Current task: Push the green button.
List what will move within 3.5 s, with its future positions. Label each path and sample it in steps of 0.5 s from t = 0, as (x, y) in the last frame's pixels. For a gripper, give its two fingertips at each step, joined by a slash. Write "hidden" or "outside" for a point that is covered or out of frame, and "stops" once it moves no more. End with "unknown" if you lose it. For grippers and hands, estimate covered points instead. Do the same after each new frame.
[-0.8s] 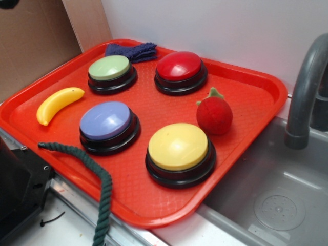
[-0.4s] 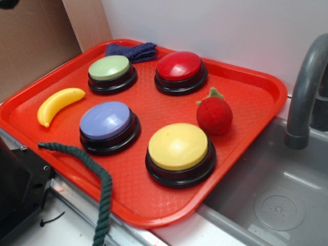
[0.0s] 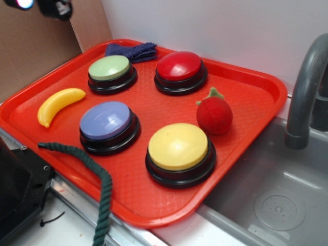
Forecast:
robot's right gripper: (36, 9)/(68, 17) (95, 34)/(122, 41) (99, 55)/(123, 64) (95, 57)/(119, 67) (83, 28)/(110, 37) (70, 10)/(98, 18) outside/(88, 2) outside

